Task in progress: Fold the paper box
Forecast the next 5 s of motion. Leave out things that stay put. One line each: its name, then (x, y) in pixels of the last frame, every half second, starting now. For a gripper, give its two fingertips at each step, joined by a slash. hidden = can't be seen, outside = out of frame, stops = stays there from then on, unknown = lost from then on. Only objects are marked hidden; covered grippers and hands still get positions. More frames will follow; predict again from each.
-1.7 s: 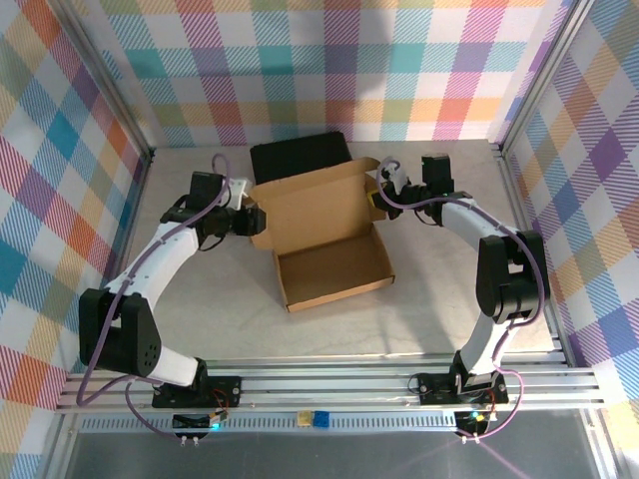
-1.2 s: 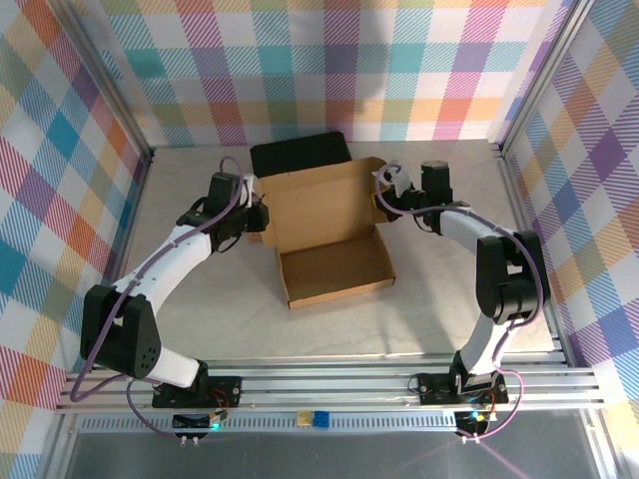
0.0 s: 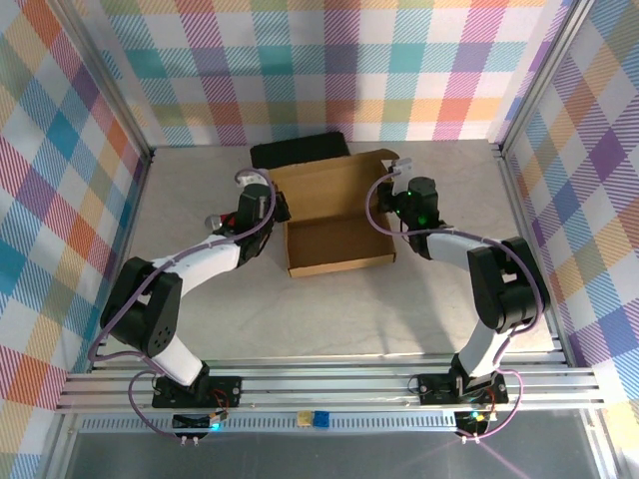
brown cardboard box: (332, 214) (338, 219) (344, 225) (347, 234) (348, 245) (351, 241) (356, 231) stops
robot's left gripper: (279, 197)/(280, 196) (286, 202)/(286, 202) (289, 211)/(290, 211) (294, 214)/(294, 214) (298, 215)/(299, 215) (301, 215)/(301, 215) (302, 217)/(302, 217) (302, 217)/(302, 217) (302, 218)/(303, 218) (300, 219)/(300, 219) (292, 230)/(307, 232)
robot's right gripper: (380, 181)/(380, 181) (384, 190)/(386, 190) (382, 196)/(392, 195) (381, 205)/(397, 205) (388, 218)/(405, 223) (382, 246)/(403, 253) (390, 229)/(410, 241) (390, 190)/(402, 212) (371, 191)/(375, 207) (370, 205)/(370, 205) (368, 201)/(368, 201)

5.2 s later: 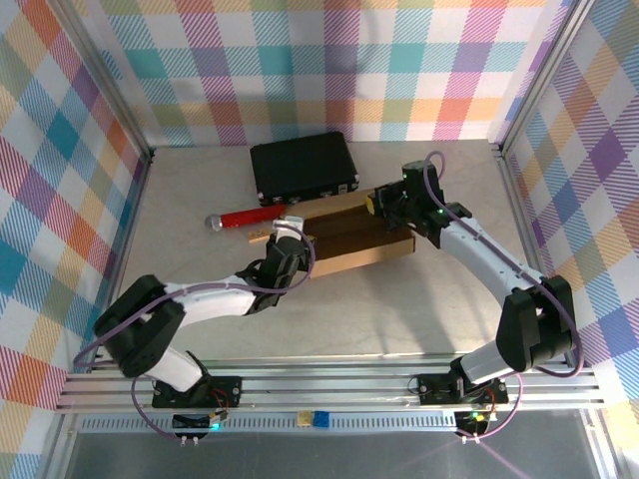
robot's left gripper: (287, 235)/(308, 238) (263, 252)/(285, 251) (280, 244)/(298, 238) (289, 257)/(306, 248) (304, 244)/(315, 236) (303, 252)/(314, 244) (306, 254)/(314, 248) (296, 256)/(303, 252) stops
robot's right gripper: (368, 202)/(368, 202) (376, 224)/(376, 224) (382, 254)/(382, 254) (382, 260)/(382, 260) (382, 258)/(382, 258) (381, 256)/(381, 256) (380, 259)/(380, 259) (382, 269)/(382, 269) stops

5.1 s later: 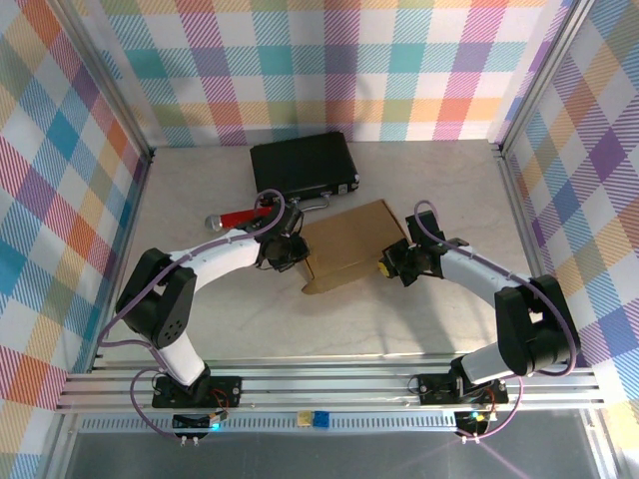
brown cardboard box: (352, 244) (352, 244) (349, 240) (347, 235) (344, 230) (344, 231) (345, 233) (345, 233) (347, 237) (348, 257) (346, 269)
robot's left gripper: (298, 258)/(302, 255) (297, 261)/(302, 258) (300, 257)/(300, 257) (299, 246)/(299, 246) (289, 245)/(289, 245) (286, 249)/(286, 249) (287, 251)/(287, 251) (286, 247)/(287, 246) (259, 216)/(273, 208) (296, 205)/(313, 218) (325, 233)/(332, 258)
robot's right gripper: (381, 268)/(381, 268) (380, 267)/(380, 267) (378, 258)/(386, 271) (404, 213)/(415, 242) (409, 194)/(415, 228) (402, 199)/(407, 231) (390, 207)/(394, 232) (390, 214)/(393, 231) (394, 218)/(397, 235) (398, 237)/(401, 256) (398, 257)/(400, 276)

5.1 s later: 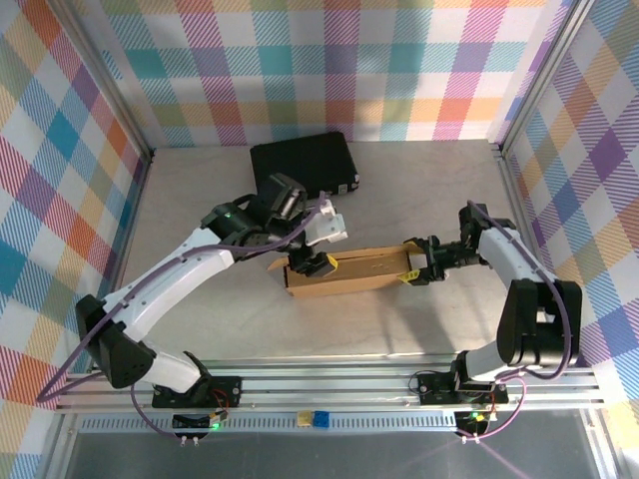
brown cardboard box: (345, 270) (346, 266) (346, 262) (346, 259) (346, 259) (345, 258) (336, 263) stops
robot's left gripper: (329, 239)/(335, 264) (337, 239)/(341, 263) (340, 243)/(344, 270) (336, 245)/(340, 270) (337, 249)/(339, 266) (335, 248)/(338, 266) (326, 253)/(328, 272) (323, 256)/(326, 276) (322, 257)/(324, 277) (322, 255)/(325, 277) (321, 251)/(325, 273)
robot's right gripper: (397, 257)/(400, 275) (397, 254)/(399, 272) (397, 247)/(398, 264) (396, 246)/(398, 263) (396, 244)/(398, 261) (426, 203)/(433, 231) (420, 215)/(439, 215) (403, 246)/(416, 234) (397, 251)/(404, 243) (398, 243)/(398, 243) (394, 239)/(394, 239)

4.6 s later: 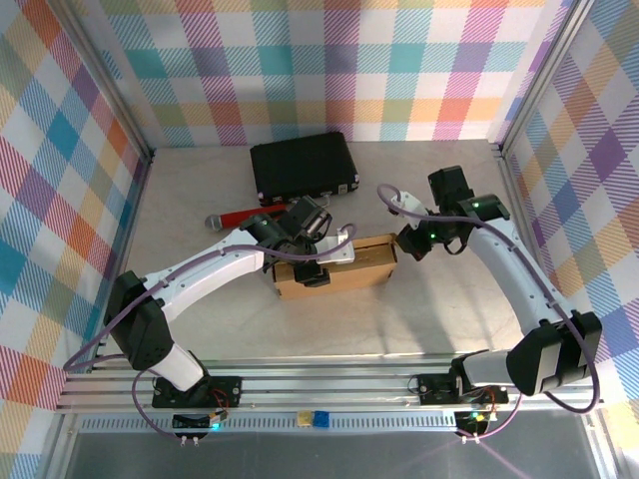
robot's left gripper: (322, 254)/(325, 276) (320, 251)/(325, 273) (320, 249)/(326, 272) (319, 242)/(327, 264) (318, 237)/(327, 259) (318, 236)/(327, 259) (316, 233)/(328, 255) (308, 214)/(331, 237) (243, 233)/(264, 239) (251, 246)/(268, 258) (261, 238)/(271, 246)
robot's right gripper: (398, 243)/(398, 243) (394, 239)/(394, 239) (395, 240)/(395, 240) (396, 237)/(396, 237) (394, 232)/(394, 232) (395, 234)/(395, 234) (396, 234)/(396, 234) (396, 235)/(396, 235) (394, 231)/(394, 231) stops

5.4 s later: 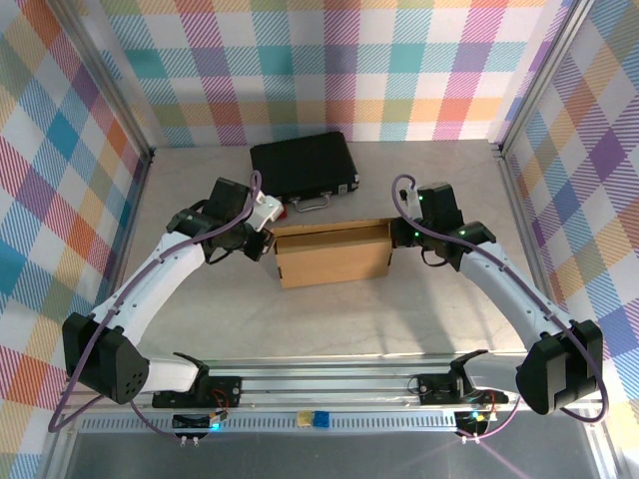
robot's left gripper: (268, 240)/(269, 241) (275, 237)/(275, 237) (275, 239)/(275, 239) (276, 240)/(276, 240) (278, 238)/(278, 238) (276, 242)/(284, 243) (270, 252)/(290, 251) (258, 236)/(272, 228) (259, 243)/(270, 230) (268, 248)/(277, 236) (267, 256)/(274, 247)

